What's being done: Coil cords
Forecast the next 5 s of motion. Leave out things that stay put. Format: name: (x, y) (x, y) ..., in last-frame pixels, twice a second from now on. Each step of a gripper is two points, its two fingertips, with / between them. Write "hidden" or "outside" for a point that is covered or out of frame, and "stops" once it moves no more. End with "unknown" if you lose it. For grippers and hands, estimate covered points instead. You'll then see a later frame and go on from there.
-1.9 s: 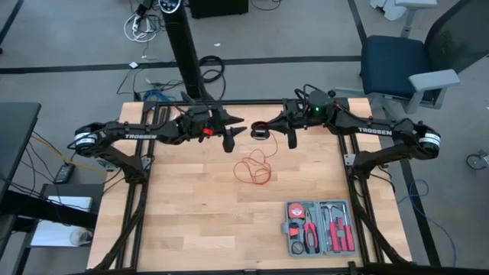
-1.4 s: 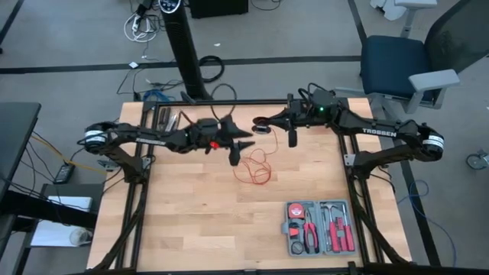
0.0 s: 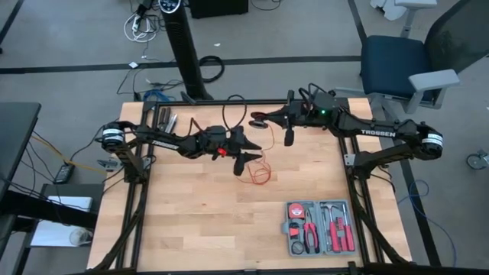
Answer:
black wire spool: (258, 121) (256, 121) (256, 126) (257, 132) (259, 132) (262, 132) (262, 133) (263, 131) (263, 124) (260, 117) (262, 121)
robot's left gripper: (261, 148)/(262, 156) (261, 147)/(261, 147) (248, 138)/(248, 138) (245, 138)/(245, 138) (245, 141)/(245, 141) (243, 137)/(243, 137) (247, 137)/(247, 137) (249, 133)/(249, 133) (257, 139)/(257, 139) (265, 146)/(265, 146) (265, 147)/(265, 147)
robot's right gripper: (264, 117)/(264, 117) (262, 117)/(262, 117) (265, 129)/(265, 129) (262, 128)/(262, 128) (262, 129)/(262, 129) (265, 132)/(265, 131) (267, 128)/(267, 128) (269, 131)/(269, 131) (270, 121)/(270, 121) (265, 115)/(265, 115) (268, 117)/(268, 117)

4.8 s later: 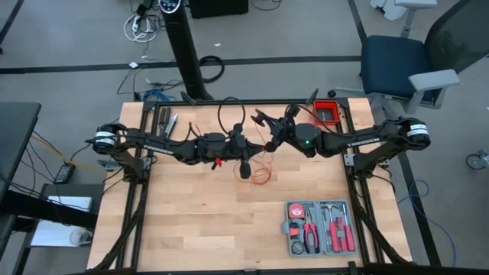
black wire spool: (260, 118) (264, 124) (262, 128) (257, 129) (256, 132) (256, 135) (256, 135) (258, 139) (262, 134) (266, 127) (268, 124)
robot's left gripper: (265, 147)/(265, 147) (265, 142)/(265, 142) (265, 139)/(265, 139) (266, 141)/(266, 141) (262, 141)/(262, 141) (261, 136)/(261, 136) (261, 135)/(261, 135) (258, 127)/(258, 127) (252, 122)/(252, 122) (252, 128)/(252, 129) (254, 135)/(254, 135)
robot's right gripper: (264, 118)/(264, 118) (273, 124)/(273, 124) (268, 130)/(268, 130) (261, 131)/(261, 131) (263, 129)/(263, 129) (261, 135)/(261, 135) (261, 137)/(261, 137) (261, 140)/(261, 140) (269, 139)/(269, 139) (274, 129)/(274, 129) (276, 123)/(276, 123)

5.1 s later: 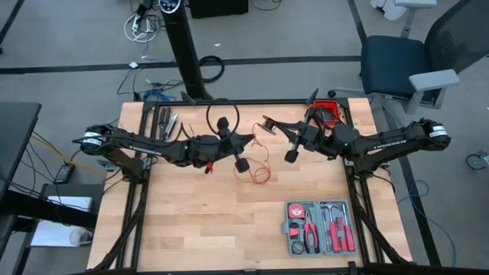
black wire spool: (268, 125) (269, 125) (270, 120) (271, 112) (272, 105) (269, 107) (266, 113) (261, 131) (261, 139) (264, 139) (267, 138)
robot's left gripper: (255, 136)/(255, 136) (256, 133)/(256, 133) (256, 135)/(256, 135) (258, 139)/(258, 139) (260, 146)/(260, 146) (261, 151)/(261, 151) (260, 149)/(260, 149) (261, 142)/(261, 142) (261, 139)/(261, 139) (250, 130)/(250, 130) (244, 129)/(244, 129)
robot's right gripper: (276, 124)/(276, 124) (274, 126)/(274, 126) (276, 121)/(276, 121) (274, 114)/(274, 114) (278, 103)/(278, 103) (275, 104)/(275, 104) (273, 112)/(273, 112) (268, 130)/(268, 130) (268, 139)/(268, 139) (267, 144)/(267, 144) (274, 140)/(274, 140)

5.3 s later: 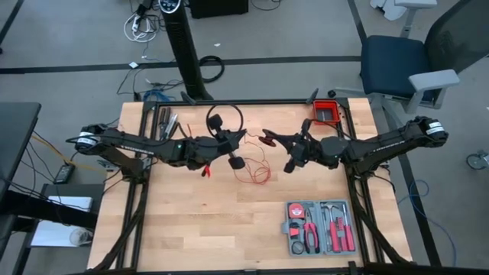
black wire spool: (268, 138) (269, 135) (265, 125) (259, 125) (259, 126) (256, 131) (256, 134) (256, 132) (258, 133) (261, 137) (265, 130)
robot's left gripper: (246, 130)/(246, 130) (249, 131)/(249, 131) (259, 141)/(259, 141) (262, 142)/(262, 142) (264, 143)/(264, 143) (268, 146)/(268, 146) (269, 148)/(269, 148) (268, 149)/(268, 149) (258, 138)/(258, 138) (252, 131)/(252, 131) (261, 136)/(261, 136)
robot's right gripper: (274, 136)/(274, 136) (276, 132)/(276, 132) (272, 119)/(272, 119) (263, 128)/(263, 128) (265, 124)/(265, 124) (263, 129)/(263, 129) (261, 135)/(261, 135) (264, 130)/(264, 130) (265, 130)/(265, 130) (267, 136)/(267, 136) (272, 127)/(272, 127)

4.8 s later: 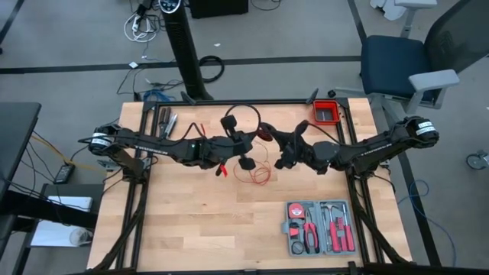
black wire spool: (265, 131) (264, 128) (261, 129) (263, 126) (265, 124) (270, 122) (275, 122) (278, 123) (277, 126) stops
robot's left gripper: (257, 133)/(257, 133) (262, 137)/(262, 137) (262, 139)/(263, 142) (265, 140)/(266, 143) (264, 141)/(265, 144) (264, 141)/(265, 144) (267, 141)/(269, 145) (270, 145)/(271, 148) (265, 138)/(267, 142) stops
robot's right gripper: (271, 130)/(271, 130) (271, 125)/(271, 125) (268, 128)/(269, 128) (270, 125)/(270, 125) (272, 122)/(272, 122) (276, 123)/(276, 123) (284, 122)/(284, 122) (286, 123)/(286, 123) (285, 127)/(285, 127) stops

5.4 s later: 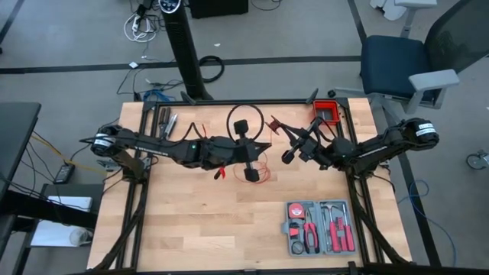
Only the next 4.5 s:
black wire spool: (274, 125) (272, 129) (273, 125) (274, 122) (274, 123) (271, 130) (269, 137) (266, 149) (265, 153) (266, 154)
robot's left gripper: (271, 145)/(271, 145) (277, 145)/(277, 145) (278, 136)/(278, 136) (283, 142)/(283, 142) (279, 138)/(279, 139) (260, 130)/(260, 130) (258, 131)/(259, 132) (248, 138)/(250, 145) (249, 142)/(250, 149) (258, 142)/(260, 149)
robot's right gripper: (281, 125)/(281, 125) (279, 125)/(279, 125) (279, 126)/(279, 126) (280, 122)/(280, 122) (281, 123)/(281, 123) (279, 129)/(279, 129) (276, 137)/(276, 137) (272, 147)/(272, 147) (270, 150)/(270, 150) (271, 152)/(271, 152)

